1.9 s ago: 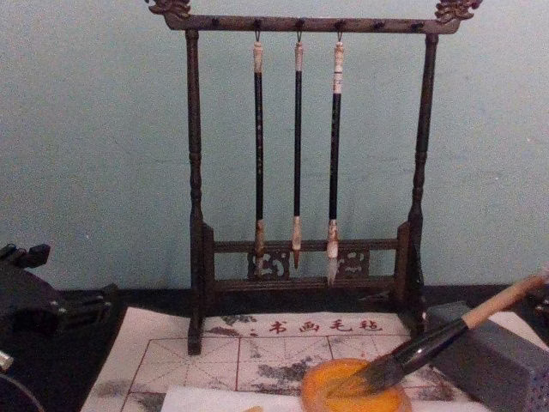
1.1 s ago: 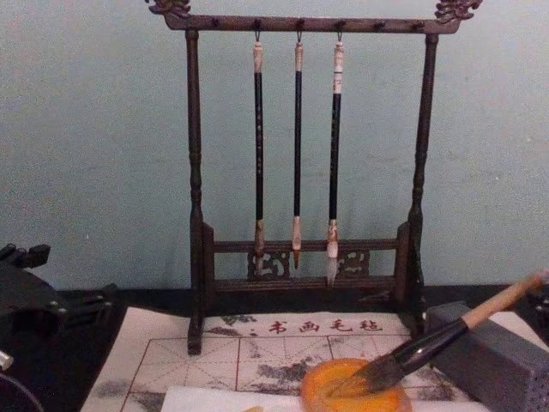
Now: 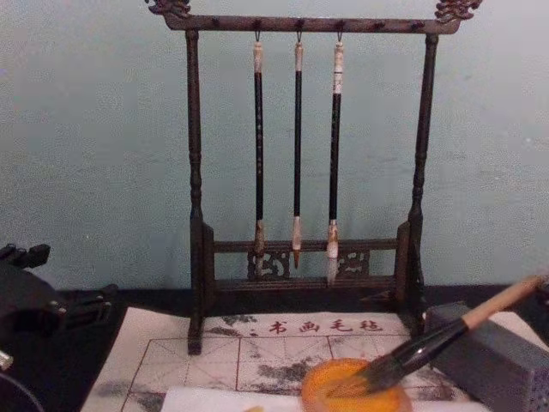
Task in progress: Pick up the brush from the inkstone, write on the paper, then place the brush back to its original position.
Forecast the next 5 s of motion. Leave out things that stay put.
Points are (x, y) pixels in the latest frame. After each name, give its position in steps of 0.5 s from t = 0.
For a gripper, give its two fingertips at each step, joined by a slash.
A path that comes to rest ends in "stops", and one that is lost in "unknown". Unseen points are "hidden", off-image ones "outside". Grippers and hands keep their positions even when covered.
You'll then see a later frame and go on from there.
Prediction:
right gripper: outside outside outside (513, 276)/(537, 323) (503, 270)/(526, 314) (495, 267)/(519, 310) (492, 267)/(517, 310) (492, 262)/(516, 306) stops

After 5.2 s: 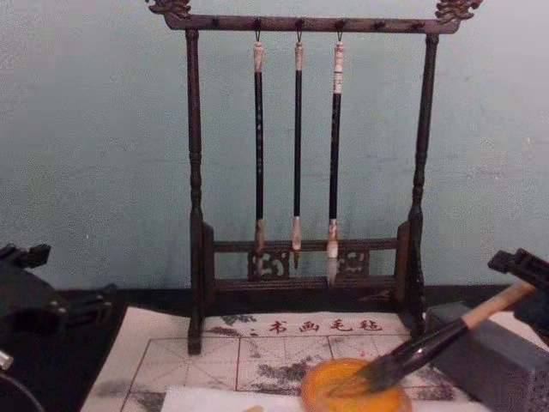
large calligraphy brush with wooden handle: (436, 340) (436, 340) (436, 340) (436, 340) (441, 334) (453, 319) (477, 311) (502, 329) (524, 347) (534, 368) (542, 385)
right gripper: (493, 261)/(516, 306) (495, 269)/(519, 307) (499, 275)/(521, 302) (504, 281)/(523, 297) (508, 275)/(528, 289) (518, 261)/(539, 276) outside outside outside outside outside

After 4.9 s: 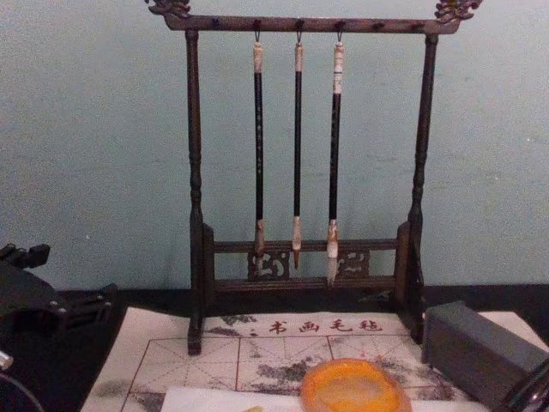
large calligraphy brush with wooden handle: (542, 384) (542, 388) (542, 389) (543, 396) (527, 399) (514, 409) (506, 410) (502, 410) (506, 410) (528, 410) hidden

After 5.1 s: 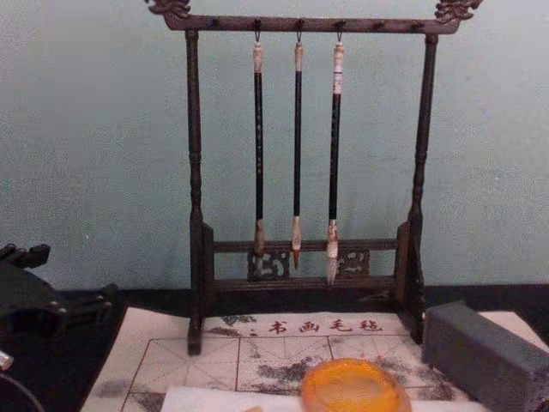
large calligraphy brush with wooden handle: hidden hidden (534, 378) (516, 353) (497, 337) (480, 324) (464, 315) (453, 322) (442, 334) (440, 339) (440, 340)
right gripper: outside outside outside outside outside outside (540, 254)/(547, 268) (528, 261)/(546, 275) (511, 272)/(532, 286) (509, 279)/(529, 293) (509, 280)/(529, 294)

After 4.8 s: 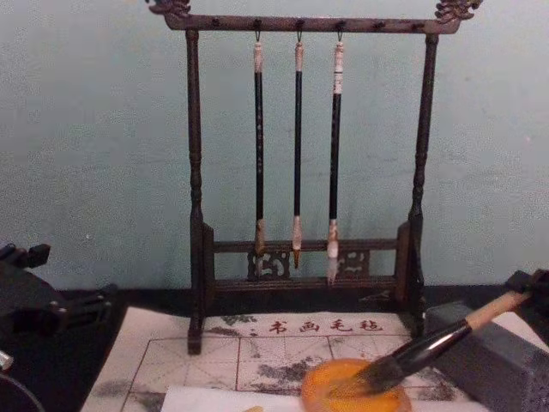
right gripper: (509, 281)/(529, 294) (509, 280)/(529, 294) (504, 270)/(529, 297) (500, 259)/(528, 300) (500, 257)/(528, 299) (501, 257)/(529, 299) outside outside outside outside outside

